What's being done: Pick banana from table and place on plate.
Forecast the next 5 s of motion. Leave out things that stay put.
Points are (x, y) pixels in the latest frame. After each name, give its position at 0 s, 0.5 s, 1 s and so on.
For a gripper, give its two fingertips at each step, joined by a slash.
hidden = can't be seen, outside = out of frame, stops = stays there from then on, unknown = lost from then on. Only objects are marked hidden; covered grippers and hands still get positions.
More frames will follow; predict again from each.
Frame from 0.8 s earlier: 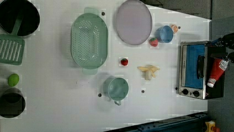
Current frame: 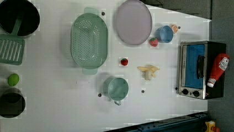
peeled toy banana: (149, 71) (149, 71) (149, 71) (149, 71) (148, 70) (148, 67) stops
black robot gripper: outside outside outside (142, 70)/(150, 78) (140, 72)/(145, 77) (144, 70)/(148, 73) (173, 71)/(176, 74) (183, 42)/(186, 46) (165, 30)/(167, 33) (143, 27)/(146, 30) (138, 19)/(145, 27)

